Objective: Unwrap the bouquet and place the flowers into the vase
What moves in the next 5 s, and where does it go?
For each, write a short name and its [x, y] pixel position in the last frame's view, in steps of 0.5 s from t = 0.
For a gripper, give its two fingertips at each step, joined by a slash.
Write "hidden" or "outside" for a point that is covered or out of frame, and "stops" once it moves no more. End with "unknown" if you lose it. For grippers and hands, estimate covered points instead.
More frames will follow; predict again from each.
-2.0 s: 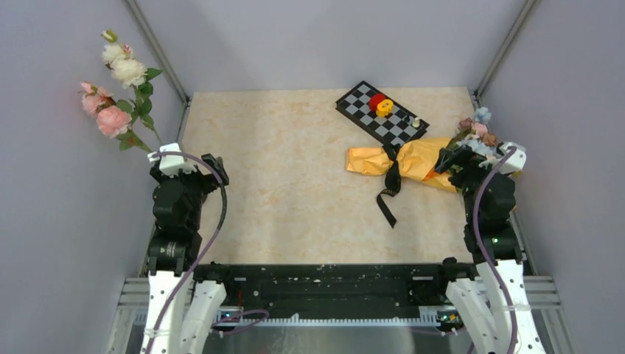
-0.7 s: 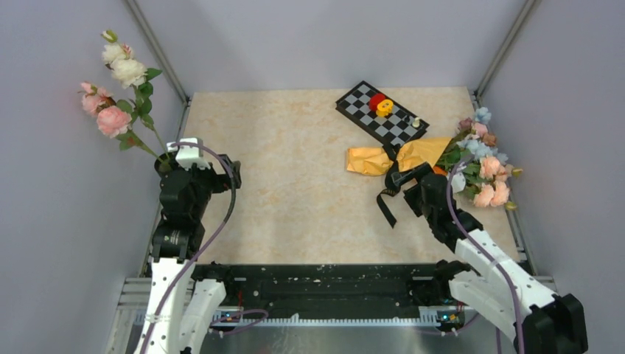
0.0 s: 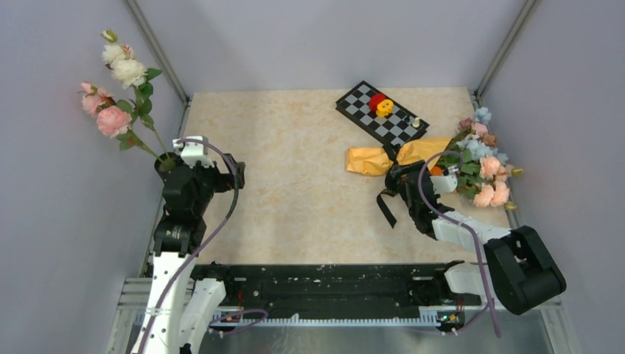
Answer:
flower bouquet in yellow paper: [447, 161] [447, 161] [447, 161] [447, 160] [452, 156] [463, 134] [422, 99] [339, 118] [284, 156] [284, 166] [290, 164]
black ribbon: [390, 183] [390, 183] [390, 183] [389, 182] [394, 186] [401, 186] [389, 164] [340, 179] [298, 207] [293, 210] [298, 206]
robot's left gripper: [213, 164]/[243, 163] [219, 164]/[248, 164] [220, 164]/[249, 165] [219, 164]/[248, 164] [219, 164]/[249, 165] [225, 164]/[254, 167] [227, 164]/[255, 167] [209, 165]/[240, 163] stops
robot's right gripper: [396, 167]/[407, 186] [399, 163]/[408, 181] [396, 155]/[403, 171] [399, 159]/[402, 166] [408, 165]/[409, 165] [419, 160]/[419, 161] [399, 147]/[400, 147] [339, 163]/[339, 163] [290, 203]/[290, 203] [304, 194]/[304, 194] [306, 189]/[318, 184]

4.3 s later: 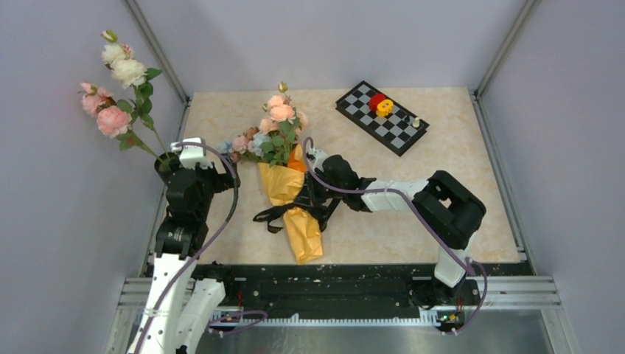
flower bouquet in yellow paper: [282, 167] [288, 164] [293, 162] [298, 159] stops
black ribbon: [292, 211] [296, 207] [301, 204] [305, 200] [305, 200] [305, 200] [305, 200] [305, 200] [305, 197] [310, 196] [312, 196]
robot's left gripper: [204, 166]/[235, 163] [205, 166]/[236, 163] [211, 166]/[241, 164] [233, 173]/[259, 169] [243, 188]/[267, 185] [237, 184]/[263, 183] stops
robot's right gripper: [296, 199]/[296, 199] [305, 187]/[309, 186] [319, 174]/[336, 168] [339, 203]/[358, 197] [334, 204]/[352, 200] [335, 215]/[350, 214] [335, 217]/[347, 217] [340, 213]/[340, 213] [344, 184]/[348, 183] [352, 173]/[370, 168] [360, 192]/[378, 189]

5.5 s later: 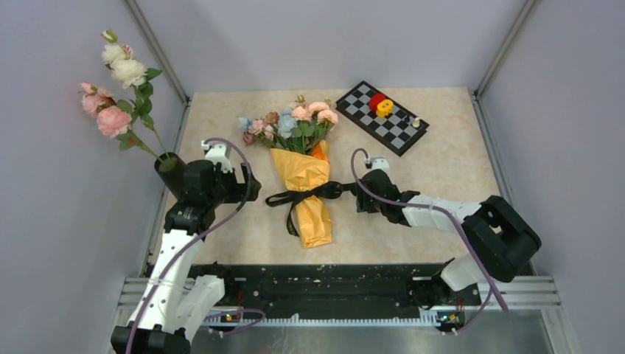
robot's left gripper: [233, 185]/[260, 184] [233, 186]/[260, 185] [245, 190]/[269, 185] [271, 212]/[289, 206] [282, 214]/[296, 210] [291, 214]/[296, 213] [292, 213]/[292, 213] [291, 209]/[291, 209] [287, 208]/[287, 208] [284, 209]/[284, 209] [281, 208]/[281, 208]
robot's right gripper: [358, 202]/[372, 200] [356, 195]/[367, 194] [361, 191]/[361, 191] [366, 181]/[366, 181] [369, 181]/[369, 181] [370, 183]/[370, 183] [371, 182]/[371, 182] [371, 185]/[371, 185] [374, 185]/[374, 185] [380, 185]/[380, 185] [383, 187]/[383, 187]

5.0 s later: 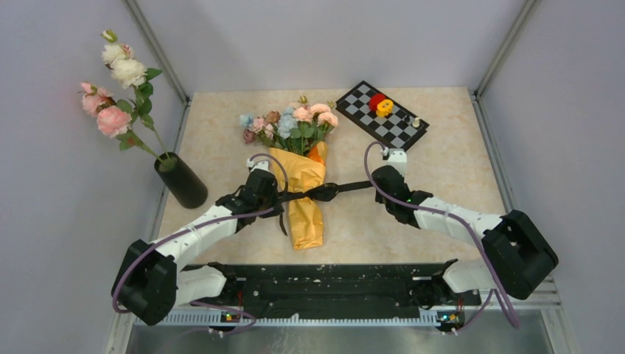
robot's left gripper: [281, 208]/[281, 208] [281, 205]/[281, 205] [278, 204]/[278, 204] [271, 201]/[271, 201] [267, 202]/[267, 202] [264, 203]/[264, 203] [261, 202]/[261, 202] [256, 202]/[256, 202] [252, 199]/[252, 199] [245, 196]/[245, 196] [236, 192]/[236, 192]
robot's right gripper: [383, 187]/[383, 187] [388, 186]/[388, 186] [390, 184]/[390, 184] [395, 185]/[395, 185] [397, 183]/[397, 183] [403, 178]/[403, 178] [406, 178]/[406, 178] [413, 178]/[413, 178] [424, 177]/[424, 177] [431, 177]/[431, 177] [433, 174]/[433, 174]

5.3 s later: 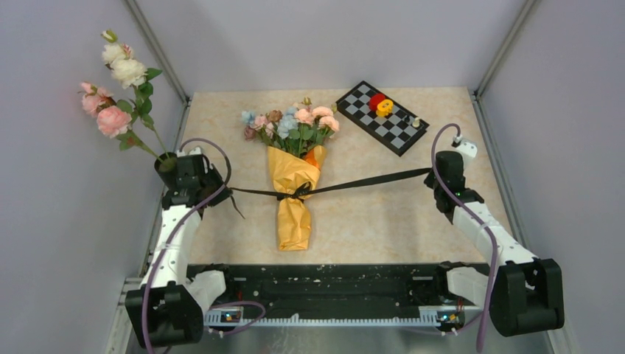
robot's left gripper: [231, 192]/[231, 192] [222, 190]/[222, 190] [213, 189]/[213, 189] [204, 190]/[204, 190] [198, 190]/[198, 190] [194, 190]/[194, 190] [188, 191]/[188, 191] [181, 194]/[181, 194] [175, 195]/[175, 195] [166, 197]/[167, 196] [164, 200]/[192, 182]
robot's right gripper: [436, 174]/[436, 174] [441, 172]/[441, 172] [447, 167]/[447, 167] [452, 162]/[452, 162] [458, 162]/[458, 162] [461, 165]/[461, 165] [466, 166]/[466, 166] [473, 168]/[473, 168] [479, 170]/[479, 170] [481, 171]/[481, 171] [466, 156]/[488, 173]

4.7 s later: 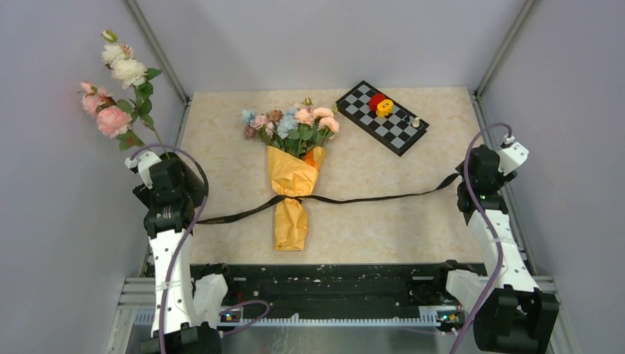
robot's left gripper: [160, 203]/[179, 188] [180, 192]/[210, 179] [240, 187]/[267, 186] [263, 169]/[286, 166] [261, 169]/[284, 167] [258, 169]/[282, 167] [258, 170]/[282, 168] [264, 179]/[287, 176] [272, 187]/[289, 183] [274, 190]/[288, 186] [276, 191]/[287, 188]
robot's right gripper: [474, 164]/[489, 178] [448, 152]/[471, 166] [369, 179]/[389, 180] [314, 219]/[331, 214] [294, 229]/[310, 222] [300, 226]/[311, 222] [305, 215]/[321, 206] [303, 191]/[311, 186] [303, 198]/[309, 195] stops

